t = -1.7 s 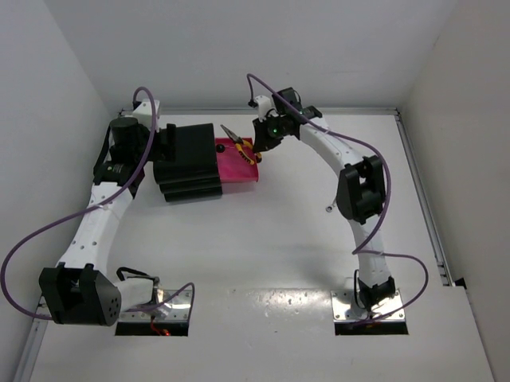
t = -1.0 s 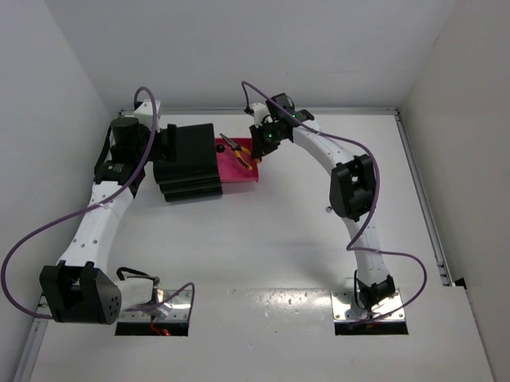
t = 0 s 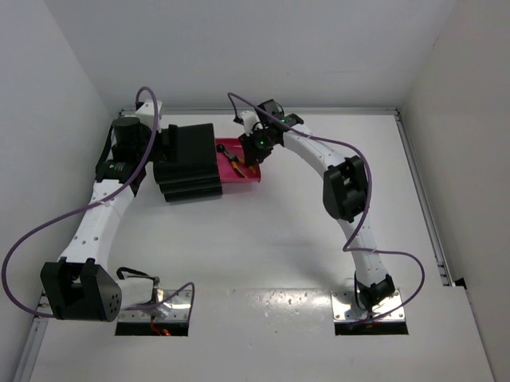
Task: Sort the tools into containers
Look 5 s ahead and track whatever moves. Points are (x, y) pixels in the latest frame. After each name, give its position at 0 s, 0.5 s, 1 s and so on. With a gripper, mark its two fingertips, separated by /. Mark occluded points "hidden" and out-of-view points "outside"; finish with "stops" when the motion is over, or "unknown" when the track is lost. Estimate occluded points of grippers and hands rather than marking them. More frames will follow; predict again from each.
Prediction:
yellow-handled pliers: (240, 163) (242, 163) (242, 163) (242, 163) (241, 163) (234, 162) (214, 162) hidden hidden hidden hidden
pink drawer with black knob: (237, 161) (237, 161) (237, 161) (237, 161) (236, 161) (229, 160) (207, 160) (200, 161) stops
robot's left gripper: (145, 141)/(175, 145) (145, 141)/(175, 145) (119, 138)/(151, 135) (108, 153)/(137, 147) (121, 161)/(148, 156) (122, 165)/(149, 160) (127, 169)/(153, 166) (136, 167)/(161, 165) (142, 164)/(165, 163) (143, 159)/(166, 159) (118, 133)/(147, 133)
robot's right gripper: (247, 164)/(251, 161) (244, 164)/(250, 160) (285, 136)/(294, 136) (280, 162)/(288, 163) (264, 164)/(271, 165) (255, 158)/(261, 159) (230, 156)/(237, 156) (225, 163)/(231, 163) (229, 181)/(235, 182) (227, 181)/(234, 181) (244, 166)/(251, 162)

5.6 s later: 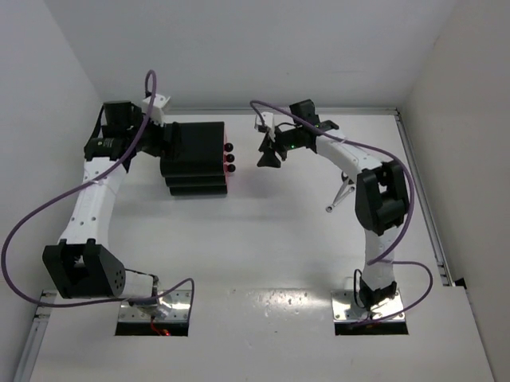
pink drawer with black knob: (199, 147) (199, 147) (199, 147) (199, 147) (199, 147) (202, 147) (216, 147) (231, 148) (239, 150) stops
robot's left gripper: (159, 137)/(184, 148) (170, 153)/(194, 163) (171, 149)/(195, 159) (171, 148)/(195, 158) (172, 148)/(196, 158) (171, 148)/(196, 158) (172, 148)/(196, 157) (172, 147)/(196, 156) (172, 146)/(196, 155) (171, 147)/(195, 155) (170, 126)/(195, 136)
robot's right gripper: (258, 164)/(259, 151) (251, 155)/(250, 141) (236, 160)/(235, 143) (229, 157)/(229, 140) (227, 150)/(227, 143) (229, 149)/(229, 143) (245, 148)/(245, 142) (261, 150)/(261, 144) (264, 157)/(265, 140) (289, 148)/(296, 132) (344, 132)/(345, 123)

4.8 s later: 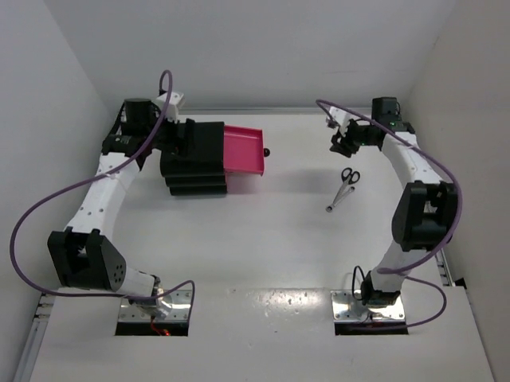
black-handled scissors: (347, 181) (347, 181) (347, 181) (347, 181) (343, 181) (337, 187) (322, 159) (290, 133) (265, 138) (253, 146) (246, 146)
robot's left gripper: (169, 135)/(194, 144) (172, 133)/(197, 143) (172, 137)/(197, 146) (172, 137)/(197, 146) (172, 138)/(197, 147) (171, 137)/(196, 146) (172, 141)/(197, 148) (171, 142)/(196, 149) (171, 144)/(196, 151) stops
robot's right gripper: (330, 148)/(334, 138) (346, 158)/(346, 151) (350, 169)/(350, 163) (347, 171)/(347, 166) (346, 171)/(347, 167) (345, 173)/(345, 173) (339, 141)/(339, 141) (290, 112)/(290, 112) (275, 122)/(275, 122) (261, 128)/(261, 128) (252, 128)/(252, 128)

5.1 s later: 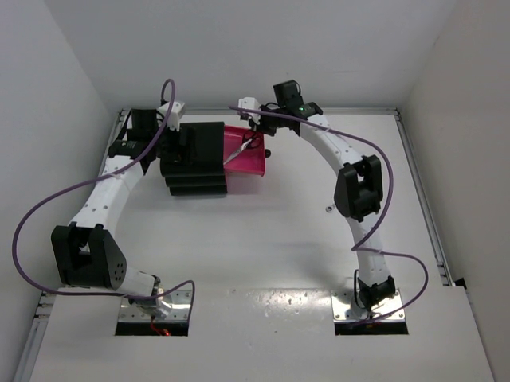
black-handled scissors: (245, 146) (245, 150) (245, 150) (245, 150) (245, 150) (238, 147) (228, 146) (218, 146) hidden hidden hidden
black drawer cabinet: (194, 158) (194, 158) (194, 158) (194, 158) (194, 158) (194, 158) (194, 158) (194, 158) (195, 158) (206, 158) (223, 160)
pink drawer with black knob: hidden hidden hidden hidden hidden hidden hidden hidden (203, 159) (214, 159) (230, 161)
pink drawer with black knob: (241, 150) (241, 150) (241, 150) (241, 150) (241, 150) (231, 149) (221, 148) (211, 148) (200, 148) (212, 148) (228, 150)
robot's left gripper: (169, 146)/(194, 153) (166, 145)/(191, 151) (132, 133)/(162, 134) (116, 146)/(145, 143) (124, 153)/(151, 149) (131, 162)/(157, 158) (135, 165)/(160, 163) (136, 165)/(161, 164) (140, 163)/(164, 163) (152, 157)/(176, 160) (175, 158)/(198, 163)
robot's right gripper: (252, 129)/(252, 129) (242, 125)/(247, 112) (304, 112)/(313, 110) (285, 157)/(291, 158) (269, 159)/(275, 161) (263, 149)/(269, 150) (247, 143)/(253, 143) (236, 143)/(242, 142) (226, 149)/(232, 148) (238, 161)/(244, 160) (259, 163)/(266, 161)

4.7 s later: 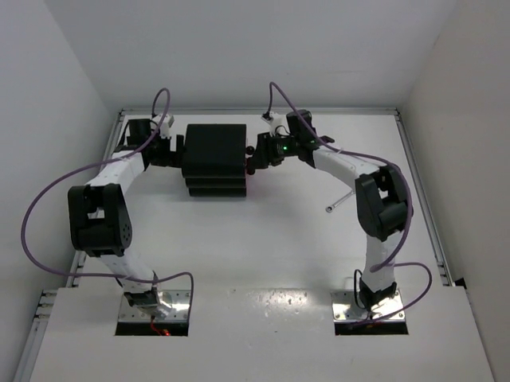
silver wrench: (341, 200) (341, 200) (341, 200) (341, 200) (341, 200) (341, 200) (341, 199) (341, 199) (324, 149) (282, 122) (247, 130)
black drawer cabinet: (215, 159) (229, 160) (237, 161) stops
pink drawer with black knob: (222, 160) (236, 161) (244, 162) stops
pink drawer with black knob: (221, 149) (235, 151) (242, 152) stops
robot's left gripper: (162, 157)/(185, 161) (178, 159)/(201, 164) (182, 160)/(205, 166) (146, 146)/(171, 149) (143, 148)/(168, 150) (146, 151)/(170, 152) (147, 151)/(171, 152) (145, 152)/(168, 152) (145, 153)/(169, 153) (146, 157)/(169, 157) (147, 158)/(169, 158)
robot's right gripper: (247, 167)/(253, 164) (263, 162)/(269, 159) (287, 150)/(294, 146) (341, 184)/(340, 177) (349, 199)/(346, 191) (343, 205)/(339, 196) (345, 203)/(341, 195) (344, 200)/(344, 199) (329, 167)/(329, 166) (276, 122)/(277, 121) (242, 136)/(242, 136)

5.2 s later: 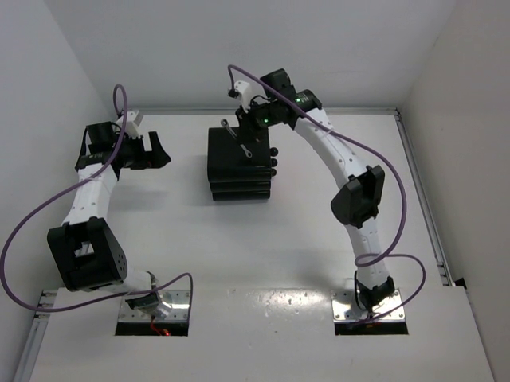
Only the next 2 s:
robot's left gripper: (146, 158)/(168, 158) (143, 159)/(166, 158) (144, 159)/(166, 158) (144, 158)/(166, 158) (126, 157)/(153, 159)
robot's right gripper: (238, 141)/(239, 140) (238, 146)/(238, 145) (237, 148)/(240, 142) (236, 149)/(243, 136) (306, 133)/(320, 121)

